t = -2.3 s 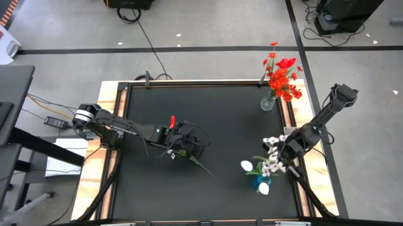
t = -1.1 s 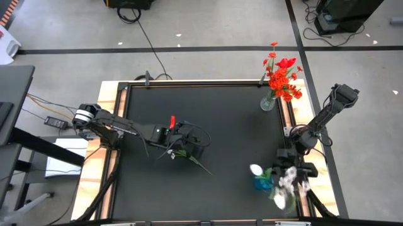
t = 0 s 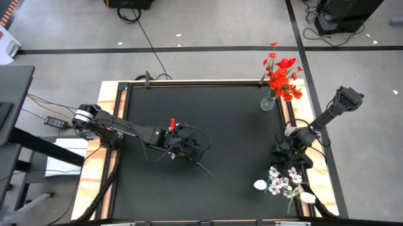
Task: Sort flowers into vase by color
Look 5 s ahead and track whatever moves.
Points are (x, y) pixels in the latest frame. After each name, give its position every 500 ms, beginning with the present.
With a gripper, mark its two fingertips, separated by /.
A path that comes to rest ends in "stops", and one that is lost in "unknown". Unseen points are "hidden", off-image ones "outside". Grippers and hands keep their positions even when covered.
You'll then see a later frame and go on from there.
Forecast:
white blossom bunch: (182, 149) (182, 149) (183, 148) (183, 148) (183, 148) (183, 148) (182, 147) (181, 146) (181, 141) (181, 132) (178, 100)
small two-blossom white sprig: (177, 151) (177, 151) (177, 151) (177, 151) (177, 151) (177, 151) (177, 151) (177, 151) (176, 146) (176, 137) (178, 106)
left gripper: (188, 156)/(193, 146) (186, 158)/(192, 148) (185, 158)/(191, 149) (185, 158)/(192, 149) (184, 157)/(191, 147) (177, 151)/(185, 139) (171, 148)/(179, 135) (167, 149)/(174, 136) (165, 150)/(173, 137) stops
right gripper: (284, 180)/(287, 180) (283, 180)/(293, 181) (279, 177)/(292, 179) (268, 163)/(278, 167) (242, 138)/(242, 146) (214, 140)/(213, 148) (193, 143)/(193, 152) (187, 148)/(186, 156) (186, 146)/(185, 150) (185, 138)/(185, 141) (185, 110)/(184, 112)

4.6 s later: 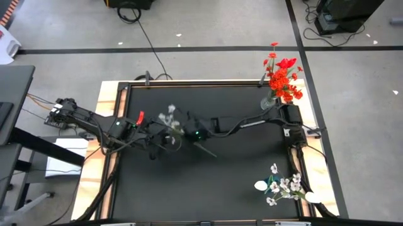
white blossom bunch: (181, 131) (178, 92) (205, 82) (220, 87) (218, 91) (214, 93) (212, 96) (212, 102) (212, 108) (241, 112) (277, 116)
small two-blossom white sprig: (176, 136) (178, 99) (202, 100) (209, 136) (205, 157) stops
left gripper: (165, 150)/(173, 137) (164, 151)/(171, 139) (183, 133)/(186, 124) (204, 127)/(204, 120) (212, 128)/(211, 123) (212, 127)/(211, 123) (211, 128)/(210, 124) (207, 131)/(207, 128) (203, 135)/(203, 132) (197, 136)/(198, 133) (191, 137)/(192, 132)
right gripper: (185, 136)/(184, 139) (185, 103)/(184, 106) (205, 103)/(204, 106) (215, 109)/(214, 112) (214, 112)/(213, 114) (212, 113)/(211, 115) (210, 114)/(210, 117) (211, 118)/(211, 121) (211, 122)/(211, 125) (241, 128)/(242, 130) (279, 133)/(281, 135)

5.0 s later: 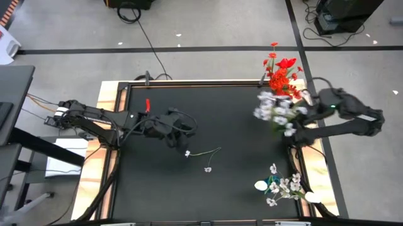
white blossom sprig: (283, 186) (283, 186) (283, 186) (283, 187) (281, 188) (278, 190) (276, 188) (278, 187) (277, 186) stops
white blossom bunch: (279, 117) (292, 134) (291, 141) (287, 145) (284, 147) (284, 146) (278, 149) (269, 150) (271, 155) (261, 153) (263, 156)
blue vase: (271, 183) (271, 183) (271, 183) (271, 183) (271, 184) (271, 184) (268, 182) (268, 179) (267, 175) (265, 174) (263, 174)
white tulip: (265, 185) (265, 185) (265, 185) (265, 184) (265, 181) (263, 175) (261, 176) (260, 177) (260, 177) (261, 178) (263, 180)
white tulip: (301, 194) (301, 194) (301, 194) (301, 194) (299, 196) (295, 198) (295, 190) (295, 185) (294, 181) stops
left gripper: (191, 137)/(192, 132) (197, 128)/(198, 125) (206, 129)/(207, 126) (210, 127)/(210, 125) (210, 127)/(210, 125) (210, 127)/(210, 125) stops
right gripper: (281, 134)/(283, 136) (291, 148)/(293, 150) (289, 152)/(291, 154) (286, 155)/(288, 157) (283, 158)/(285, 160) (282, 158)/(284, 160) (278, 158)/(280, 160) (270, 155)/(272, 157) (271, 157)/(274, 159) (267, 156)/(271, 159) (267, 157)/(277, 163)

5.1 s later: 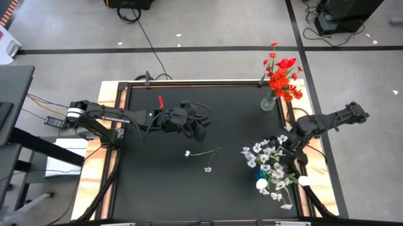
small two-blossom white sprig: (205, 158) (205, 158) (205, 158) (205, 158) (205, 158) (205, 158) (205, 158) (201, 148) (197, 136) (210, 111) (271, 118)
left gripper: (211, 124)/(212, 122) (211, 126)/(212, 123) (204, 131)/(205, 128) (201, 133)/(202, 130) (187, 135)/(187, 132) (179, 138)/(180, 135) stops
right gripper: (268, 157)/(278, 164) (273, 154)/(284, 161) (258, 121)/(265, 132) (230, 114)/(232, 127) (205, 125)/(205, 137) (209, 144)/(210, 155) (213, 149)/(213, 157) (210, 143)/(210, 148) (205, 135)/(206, 138) (220, 116)/(220, 118) (273, 126)/(275, 128)

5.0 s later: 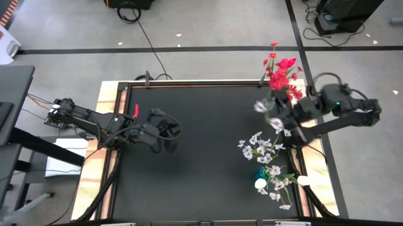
small two-blossom white sprig: (271, 118) (276, 148) (271, 151) (267, 158) stops
left gripper: (178, 135)/(178, 132) (180, 129)/(181, 126) (181, 126)/(182, 123) (182, 124)/(183, 122) (183, 124)/(184, 121) (183, 124)/(184, 121) (188, 119)/(188, 117) (164, 99)/(163, 97) (152, 107)/(151, 105) (138, 109)/(137, 107) (133, 109)/(132, 107)
right gripper: (273, 126)/(275, 128) (273, 150)/(275, 152) (271, 152)/(273, 154) (271, 153)/(278, 159) (283, 139)/(293, 147) (305, 116)/(315, 124) (283, 109)/(286, 114) (287, 102)/(287, 105) (275, 106)/(275, 108) (273, 110)/(273, 112) (268, 116)/(268, 118)

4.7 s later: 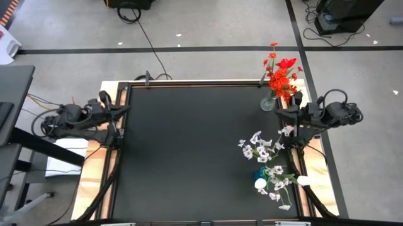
left gripper: (131, 107)/(130, 105) (134, 110)/(133, 108) (144, 118)/(144, 116) (153, 123)/(153, 121) (155, 123)/(155, 122) (156, 123)/(155, 122) (157, 123)/(156, 121) (158, 127)/(157, 126) stops
right gripper: (275, 111)/(275, 113) (264, 119)/(264, 121) (257, 121)/(257, 123) (255, 120)/(255, 122) (252, 119)/(252, 120) (252, 117)/(251, 118) (252, 114)/(252, 116) (253, 112)/(252, 114) (254, 110)/(253, 112) (255, 107)/(254, 109) (255, 105)/(254, 107)

